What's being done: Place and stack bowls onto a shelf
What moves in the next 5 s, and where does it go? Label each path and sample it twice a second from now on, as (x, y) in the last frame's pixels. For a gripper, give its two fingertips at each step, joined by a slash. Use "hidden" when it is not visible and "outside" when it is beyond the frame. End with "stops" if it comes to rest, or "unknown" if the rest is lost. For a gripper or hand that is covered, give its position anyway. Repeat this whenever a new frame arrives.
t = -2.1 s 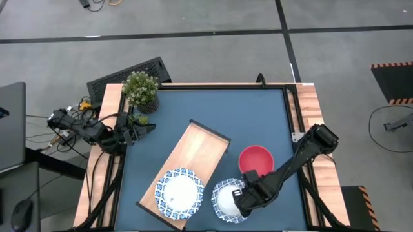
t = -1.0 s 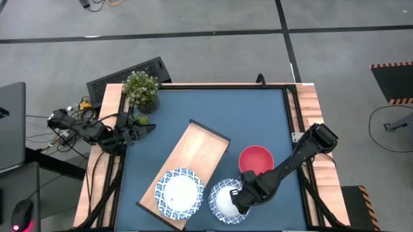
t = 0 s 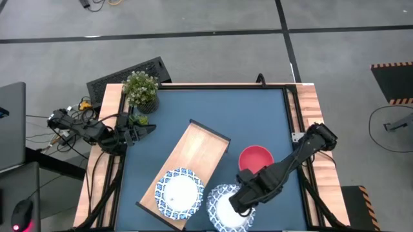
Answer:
blue patterned white plate: (230, 209) (211, 198) (192, 187) (180, 181) (181, 186) (181, 190) (181, 192) (181, 192) (179, 198) stops
blue patterned white plate: (179, 194) (179, 194) (179, 194) (179, 195) (179, 197) (179, 200) stops
robot's right gripper: (250, 200)/(250, 200) (241, 195)/(242, 195) (212, 164)/(212, 164) (196, 172)/(196, 172) (197, 174)/(199, 173) (194, 180)/(196, 177) (193, 173)/(197, 169) (189, 171)/(190, 170) (190, 174)/(191, 173) (199, 180)/(200, 178) (240, 205)/(245, 201)

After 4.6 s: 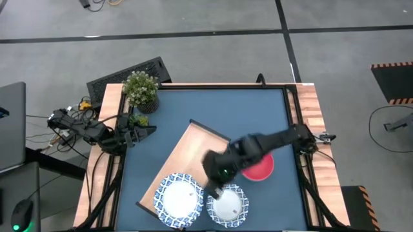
blue patterned white plate: (228, 206) (228, 206) (228, 206) (230, 207) (233, 209) (231, 207) (210, 190) (192, 185) (182, 187) stops
robot's right gripper: (211, 185)/(213, 183) (245, 205)/(252, 202) (241, 209)/(251, 207) (240, 209)/(248, 208) (244, 208)/(244, 208) (261, 211)/(262, 211) (248, 184)/(248, 184) (208, 177)/(208, 177) (202, 184)/(203, 183) (200, 186)/(200, 186) (198, 186)/(200, 184)

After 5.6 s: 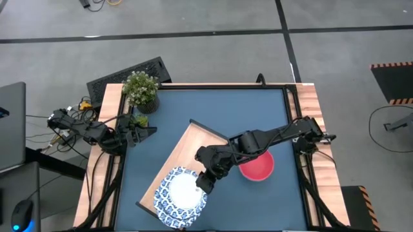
robot's right gripper: (197, 186)/(200, 181) (197, 172)/(202, 168) (195, 182)/(197, 178) (194, 179)/(197, 176) (197, 183)/(199, 180) (217, 174)/(220, 170) (249, 175)/(255, 169) (269, 152)/(277, 147) (266, 152)/(273, 147) (266, 151)/(269, 149) (266, 150)/(267, 149)

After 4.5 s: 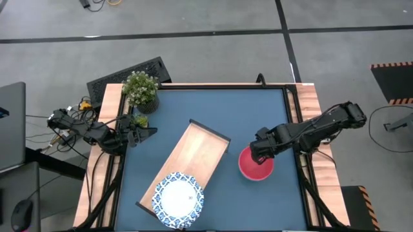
red bowl: (256, 163) (255, 159) (249, 151) (223, 141) (207, 142) (204, 143) stops
robot's right gripper: (266, 151)/(269, 149) (266, 150)/(267, 149) (265, 144)/(265, 144) (235, 131)/(235, 131) (216, 134)/(216, 134) (214, 132)/(215, 132) (211, 132)/(214, 130) (225, 122)/(231, 118) (250, 128)/(257, 124) (268, 150)/(275, 147) (266, 158)/(272, 155)

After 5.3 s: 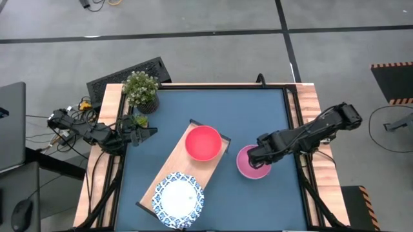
pink bowl: (254, 162) (253, 164) (248, 151) (235, 128) (219, 130) (208, 138) (206, 141) stops
robot's right gripper: (268, 161)/(270, 160) (268, 158)/(268, 158) (261, 149)/(261, 149) (250, 123)/(251, 123) (229, 120)/(230, 120) (219, 132)/(219, 132) (217, 132)/(219, 131) (219, 128)/(223, 126) (249, 143)/(254, 141) (265, 164)/(271, 162) (266, 163)/(271, 163)

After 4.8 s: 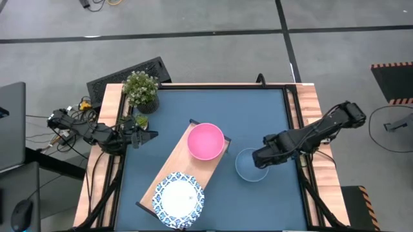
blue bowl: (252, 165) (252, 165) (254, 163) (256, 161) (254, 154) (246, 142) (228, 129) (215, 137) (211, 142) stops
robot's right gripper: (268, 162)/(273, 161) (265, 165)/(270, 163) (267, 165)/(268, 165) (268, 161)/(268, 161) (270, 159)/(270, 159) (265, 139)/(265, 139) (240, 123)/(240, 123) (227, 130)/(228, 130) (225, 134)/(227, 133) (220, 127)/(223, 126) (235, 123)/(238, 122)

